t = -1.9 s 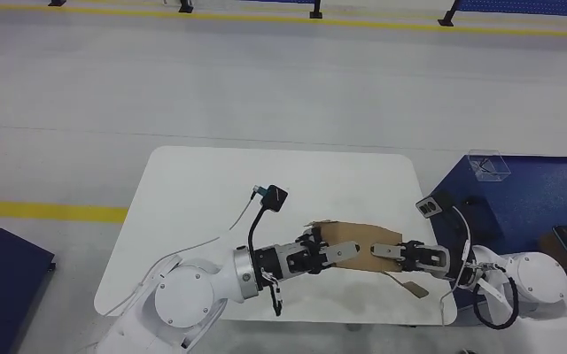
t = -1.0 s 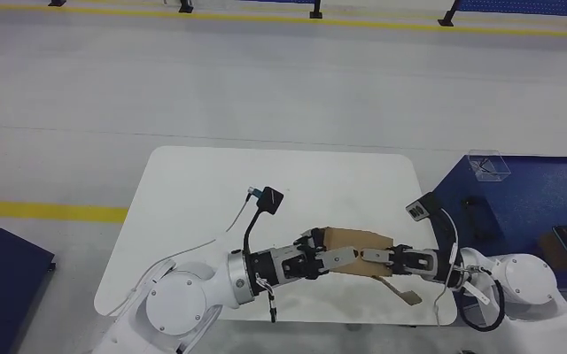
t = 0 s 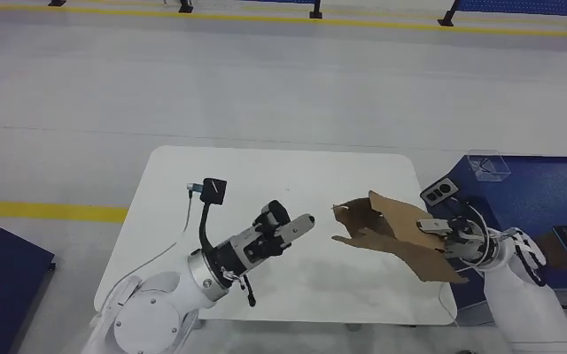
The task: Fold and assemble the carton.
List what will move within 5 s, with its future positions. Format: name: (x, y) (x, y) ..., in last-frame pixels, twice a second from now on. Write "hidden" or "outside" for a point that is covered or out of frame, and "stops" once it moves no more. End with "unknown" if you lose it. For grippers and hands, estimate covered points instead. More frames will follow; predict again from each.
brown cardboard carton: (394, 235) (393, 241) (400, 238) (405, 238) (413, 210) (407, 204) (402, 204) (397, 211) (391, 221) (386, 231) (390, 226)
robot's left gripper: (293, 217) (318, 238) (328, 240) (332, 245) (304, 212) (298, 205) (311, 196) (311, 202) (318, 204) (333, 216) (309, 201)
robot's right gripper: (425, 227) (425, 237) (436, 235) (441, 233) (454, 199) (437, 197) (435, 215) (427, 215) (412, 228) (415, 234) (423, 220)

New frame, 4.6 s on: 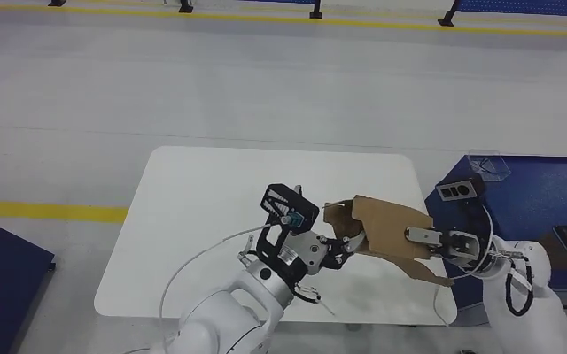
brown cardboard carton: (384, 233) (392, 224) (399, 215) (402, 204) (394, 184) (384, 171) (356, 187) (359, 190) (365, 188) (373, 183) (376, 185)
robot's left gripper: (331, 214) (300, 192) (292, 189) (286, 188) (296, 181) (307, 202) (325, 214) (336, 203) (333, 214) (330, 215) (305, 201)
robot's right gripper: (414, 235) (425, 216) (429, 206) (429, 201) (422, 179) (414, 177) (386, 186) (385, 195) (394, 186) (396, 187) (412, 181)

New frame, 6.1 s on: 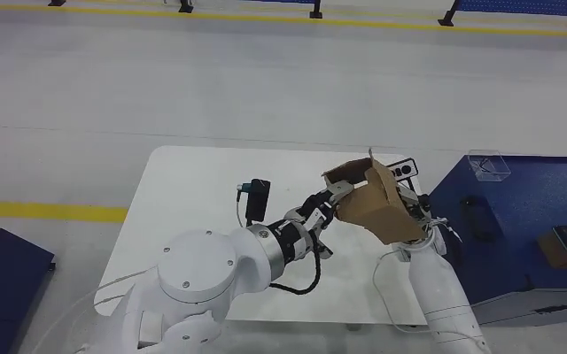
robot's left gripper: (333, 216) (317, 194) (313, 195) (313, 210) (334, 238) (337, 237) (336, 244) (328, 237) (334, 238) (336, 239) (344, 235)
robot's right gripper: (400, 194) (398, 199) (406, 200) (406, 194) (399, 199) (397, 204) (401, 202) (399, 201) (392, 206) (400, 203) (405, 199)

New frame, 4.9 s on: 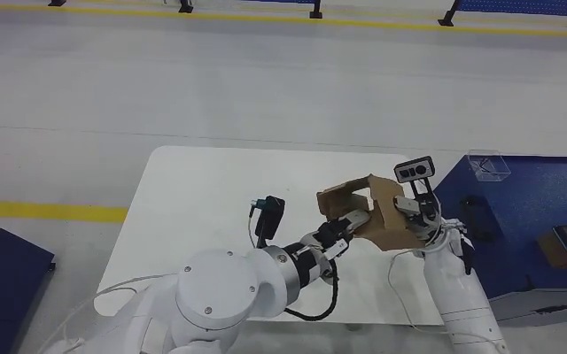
brown cardboard carton: (373, 212) (383, 201) (380, 207) (374, 214) (369, 207) (384, 199) (375, 197) (353, 190) (344, 187) (343, 197) (354, 196)
robot's left gripper: (345, 242) (303, 212) (326, 227) (338, 234) (323, 210) (323, 209) (323, 209) (335, 186) (294, 189) (293, 198) (309, 211)
robot's right gripper: (398, 204) (415, 193) (406, 200) (399, 206) (393, 203) (409, 195) (409, 195) (373, 186) (364, 185) (366, 194) (371, 203)

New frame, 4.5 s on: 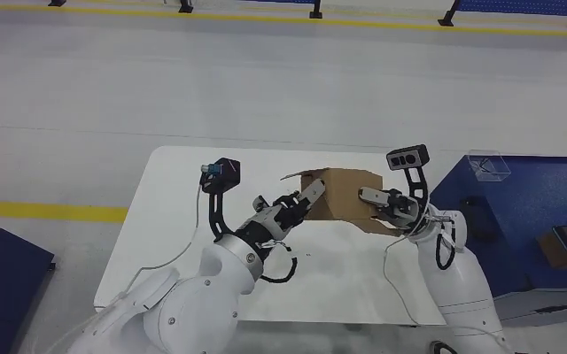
brown cardboard carton: (343, 197) (354, 196) (362, 194) (362, 194) (362, 200) stops
robot's left gripper: (293, 198) (309, 211) (308, 199) (269, 161) (284, 182) (298, 205) (309, 211) (285, 187) (294, 192) (308, 205) (306, 202)
robot's right gripper: (366, 194) (371, 203) (390, 181) (379, 187) stops

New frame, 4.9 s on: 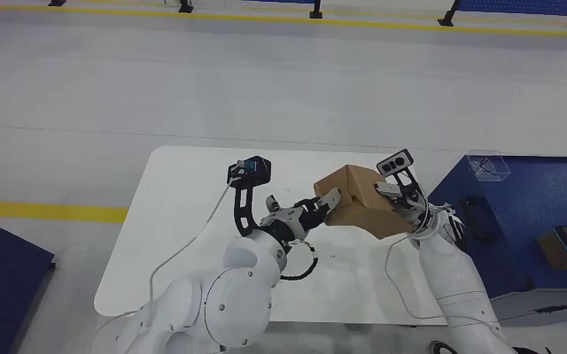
brown cardboard carton: (362, 200) (363, 202) (363, 201) (362, 201) (362, 201) (357, 197) (334, 187) (322, 212) (301, 218) (281, 224) (276, 225)
robot's left gripper: (306, 201) (312, 204) (314, 202) (288, 197) (304, 203) (292, 198) stops
robot's right gripper: (380, 189) (380, 189) (380, 189) (380, 189) (380, 189) (380, 189) (324, 172) (318, 197) (308, 206) (290, 203) (293, 172)

